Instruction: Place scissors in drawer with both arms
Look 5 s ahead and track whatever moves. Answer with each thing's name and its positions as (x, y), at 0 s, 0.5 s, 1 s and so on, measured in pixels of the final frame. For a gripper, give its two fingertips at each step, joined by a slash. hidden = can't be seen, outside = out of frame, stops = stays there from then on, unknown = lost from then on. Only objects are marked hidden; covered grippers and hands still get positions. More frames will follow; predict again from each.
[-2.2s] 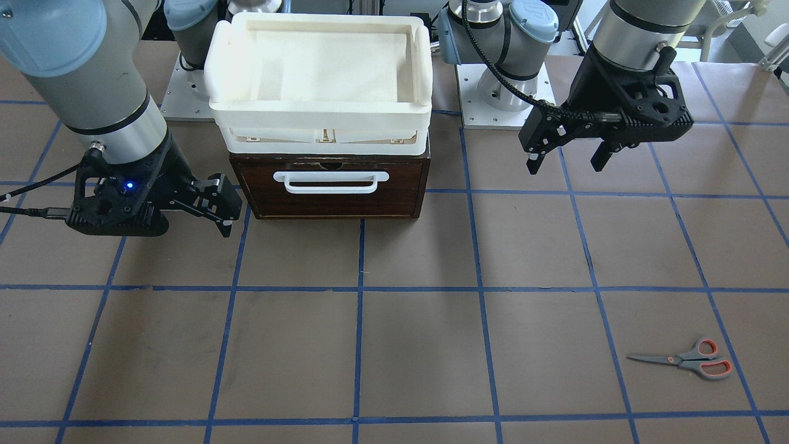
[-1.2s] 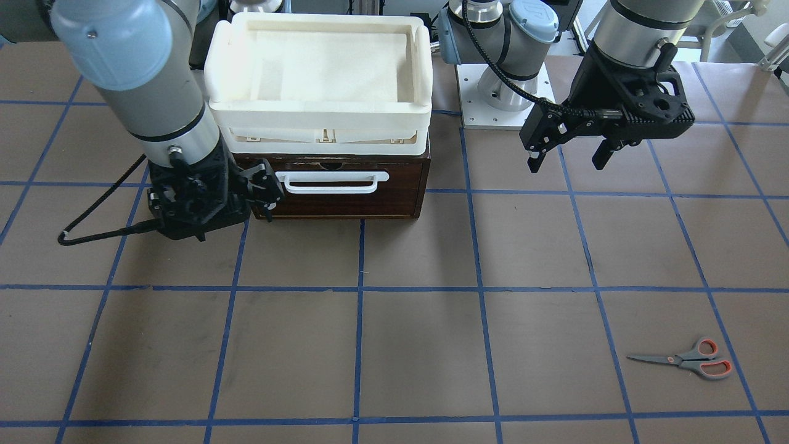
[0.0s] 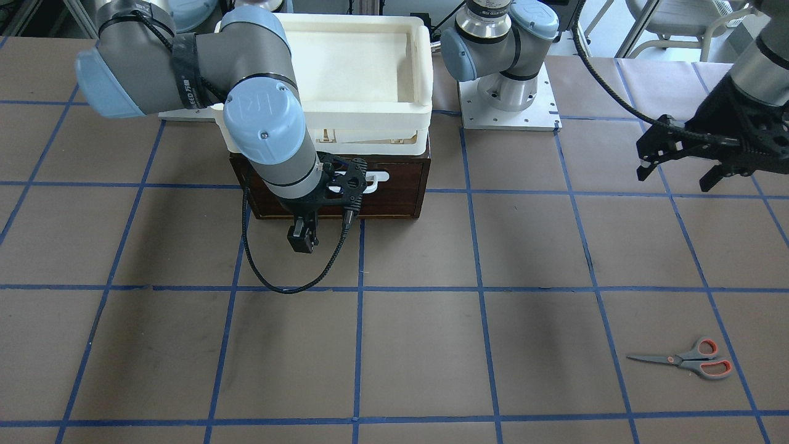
robot's left gripper: (696, 189)/(638, 179) (749, 205)/(694, 186) (738, 267)/(691, 236) (744, 325)/(705, 285) (716, 371)/(683, 326) (696, 386)/(674, 339) (699, 380)/(681, 334) (694, 377)/(678, 335) (689, 375)/(676, 338) stops
robot's right gripper: (323, 195)/(313, 241) (331, 196)/(325, 242) (329, 197)/(325, 244) (328, 188)/(324, 235) (329, 184)/(325, 231) (327, 187)/(324, 233) (328, 190)/(325, 235) (329, 197)/(326, 242) (330, 205)/(327, 251) (330, 215)/(326, 261) (331, 224)/(328, 270)

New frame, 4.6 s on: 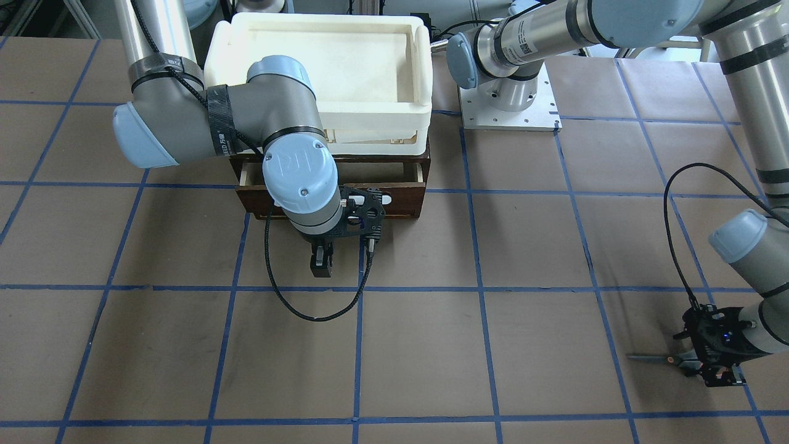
scissors with orange-grey handles: (684, 359) (684, 359) (685, 358) (687, 357) (681, 349) (671, 338) (620, 288) (572, 247) (527, 225) (482, 203) (443, 189)
wooden drawer with white handle: (330, 187) (330, 190) (330, 194) (329, 198) (329, 202) (329, 206) (328, 210) (328, 213) (327, 215) stops
robot's left gripper: (688, 374)/(676, 339) (686, 374)/(674, 340) (684, 370)/(676, 346) (685, 366)/(680, 350) (693, 366)/(687, 349) (677, 352)/(672, 333) (628, 309)/(624, 289) (564, 248)/(561, 229) (483, 210)/(481, 192) (454, 197)/(452, 180) (449, 200)/(448, 183)
robot's right gripper: (330, 216)/(326, 262) (331, 225)/(328, 271) (326, 233)/(322, 280) (326, 246)/(325, 294) (327, 255)/(328, 304) (328, 264)/(329, 312) (326, 272)/(326, 321) (326, 278)/(326, 328) (327, 285)/(327, 335) (326, 288)/(326, 338) (323, 285)/(319, 336)

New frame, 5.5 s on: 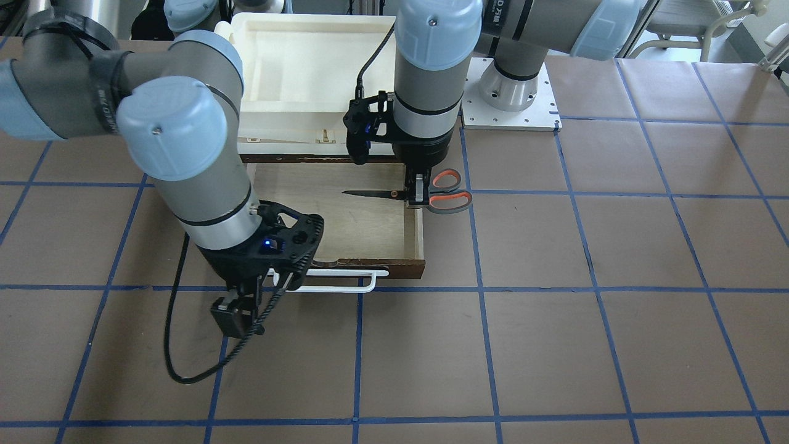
scissors with orange-grey handles: (413, 192) (366, 198) (352, 199) (342, 199) (338, 198) (336, 197) (334, 195) (333, 196) (334, 197) stops
robot's left gripper: (412, 204)/(412, 188) (365, 209)/(366, 192) (342, 210)/(344, 194) (337, 209)/(340, 194) (337, 210)/(340, 195) (332, 206)/(336, 191) (328, 203)/(332, 186) (323, 210)/(332, 171) (323, 215)/(333, 173) (329, 225)/(337, 181) (352, 232)/(357, 187)
robot's right gripper: (285, 276)/(262, 330) (257, 262)/(202, 305) (248, 250)/(181, 272) (227, 226)/(160, 235) (225, 222)/(158, 226) stops

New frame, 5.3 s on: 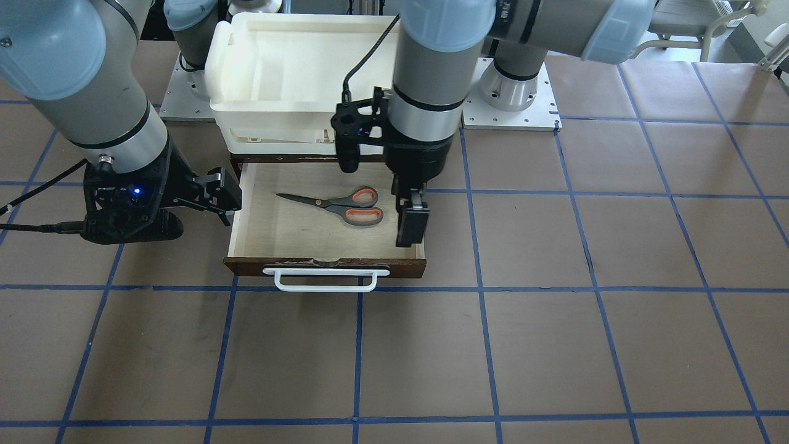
robot's left gripper: (402, 243)/(398, 196) (535, 257)/(498, 210) (597, 219)/(530, 200) (606, 173)/(539, 171) (606, 165)/(540, 165) (589, 154)/(527, 151) (582, 144)/(523, 143) stops
robot's right gripper: (226, 221)/(160, 225) (226, 221)/(160, 225) (226, 220)/(160, 225) (226, 220)/(161, 225) (226, 219)/(161, 224) (227, 218)/(161, 223) (220, 214)/(152, 218) stops

